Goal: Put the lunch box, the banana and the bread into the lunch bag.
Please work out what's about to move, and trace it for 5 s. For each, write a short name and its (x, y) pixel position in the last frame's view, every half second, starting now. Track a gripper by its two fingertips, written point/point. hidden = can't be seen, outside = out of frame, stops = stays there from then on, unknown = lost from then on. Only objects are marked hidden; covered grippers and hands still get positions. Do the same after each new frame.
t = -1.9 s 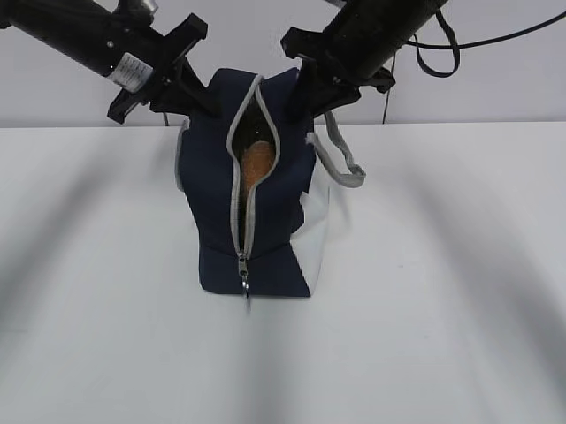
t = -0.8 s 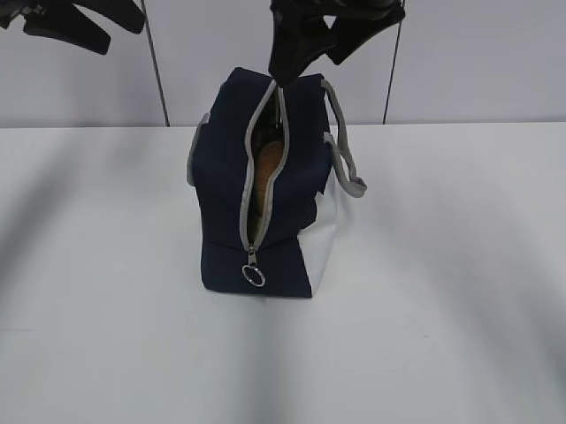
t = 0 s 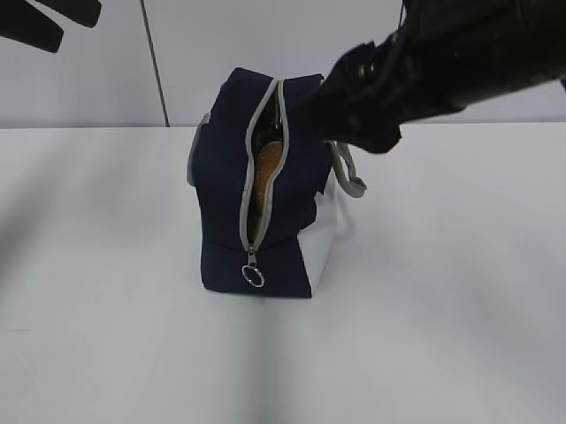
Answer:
robot's left gripper: (63, 43)/(93, 22) (65, 57)/(93, 38) (65, 56)/(93, 38) (65, 56)/(93, 38) (65, 56)/(92, 38) (65, 56)/(92, 38) (66, 57)/(93, 40) (63, 60)/(90, 43) stops
robot's right gripper: (302, 125)/(346, 87) (294, 141)/(340, 104) (280, 278)/(304, 224) (308, 253)/(336, 217) (284, 287)/(319, 252) (268, 315)/(300, 283) (263, 311)/(287, 281) (245, 299)/(263, 278) (246, 287)/(255, 277) (251, 279)/(252, 279) (256, 283)/(256, 283)

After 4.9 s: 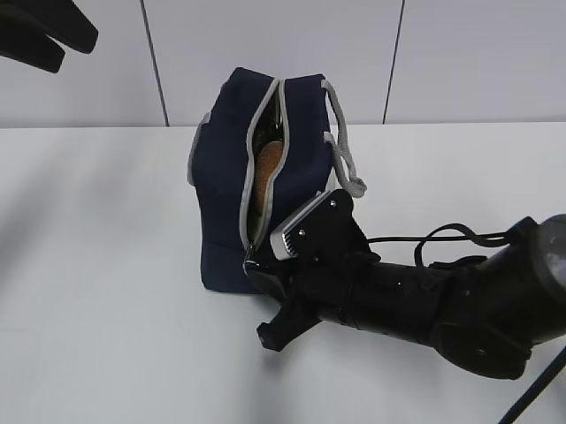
navy and white lunch bag: (262, 184) (262, 184) (264, 184) (263, 183) (261, 180) (259, 168) (259, 167) (259, 167) (259, 168) (259, 169) (263, 172)
robot's left gripper: (64, 61)/(91, 45) (64, 62)/(91, 45) (64, 62)/(91, 45) (64, 62)/(91, 45) (67, 58)/(93, 43) (96, 84)/(118, 72) (133, 113)/(150, 104) (155, 119)/(171, 114) (185, 135)/(199, 132) (197, 131)/(207, 131) (219, 151)/(222, 151)
robot's right gripper: (253, 276)/(253, 276) (254, 267)/(254, 267) (244, 265)/(244, 265) (234, 219)/(234, 219) (231, 159)/(231, 159) (237, 87)/(237, 87) (246, 78)/(246, 78) (244, 64)/(244, 64) (246, 67)/(246, 67) stops

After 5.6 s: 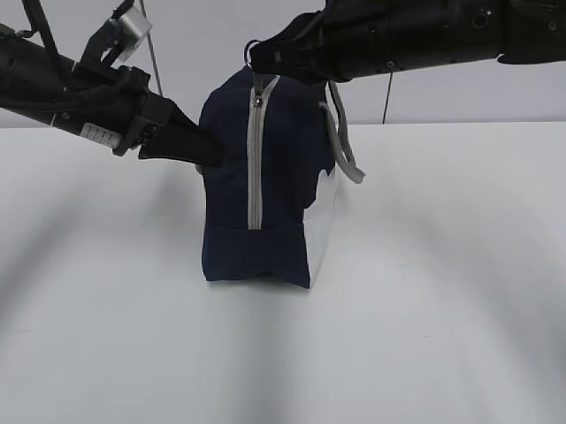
navy and white lunch bag: (267, 176) (263, 180) (262, 181) (262, 183) (261, 186) (261, 191) stops
robot's left gripper: (223, 159)/(223, 158) (220, 170)/(220, 169) (218, 175)/(218, 175) (216, 180)/(216, 180) (213, 188)/(213, 188) (212, 189)/(212, 189) (204, 171)/(210, 168) (170, 69)/(189, 54) (195, 86)/(212, 70) (216, 90)/(232, 75) (221, 98)/(235, 84)
robot's right gripper: (258, 56)/(258, 56) (263, 24)/(263, 24) (256, 28)/(256, 28) (258, 37)/(258, 37) (257, 50)/(257, 50) (263, 65)/(263, 65) stops

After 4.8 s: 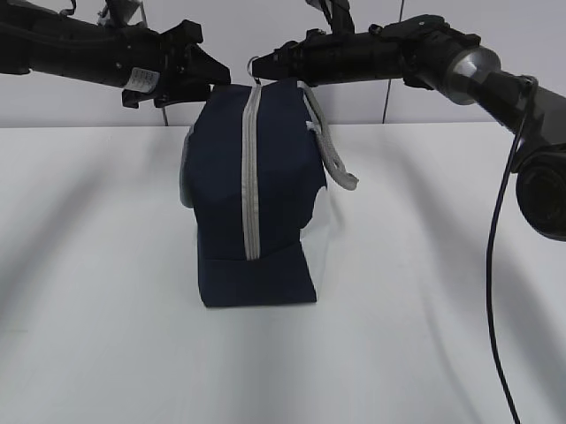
robot's left gripper: (217, 91)/(232, 78) (231, 98)/(243, 86) (236, 93)/(244, 85) (240, 88)/(241, 87) (248, 78)/(249, 77) (255, 75)/(256, 74) (256, 73)/(256, 73) (255, 72)/(261, 66) (228, 61)/(248, 43) (170, 50)/(199, 37) (87, 88)/(121, 79)
robot's right gripper: (260, 67)/(260, 67) (260, 67)/(260, 67) (260, 66)/(260, 66) (267, 64)/(267, 64) (278, 66)/(278, 66) (278, 81)/(278, 81) (279, 90)/(279, 90) (280, 89)/(287, 92) (274, 45)/(292, 50) (284, 22)/(305, 31) (330, 22)/(358, 29)

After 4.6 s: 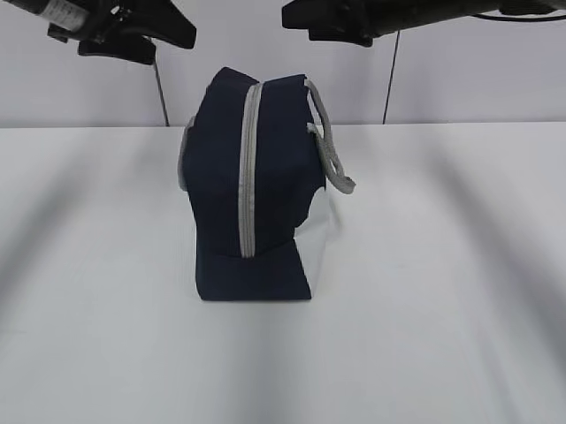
robot's left gripper: (162, 54)/(191, 41) (76, 97)/(111, 88) outside outside outside outside outside stops
robot's right gripper: (288, 18)/(310, 27) (338, 20)/(366, 26) (298, 65)/(337, 56) (380, 144)/(419, 116) (432, 262)/(468, 217) outside outside outside outside outside outside

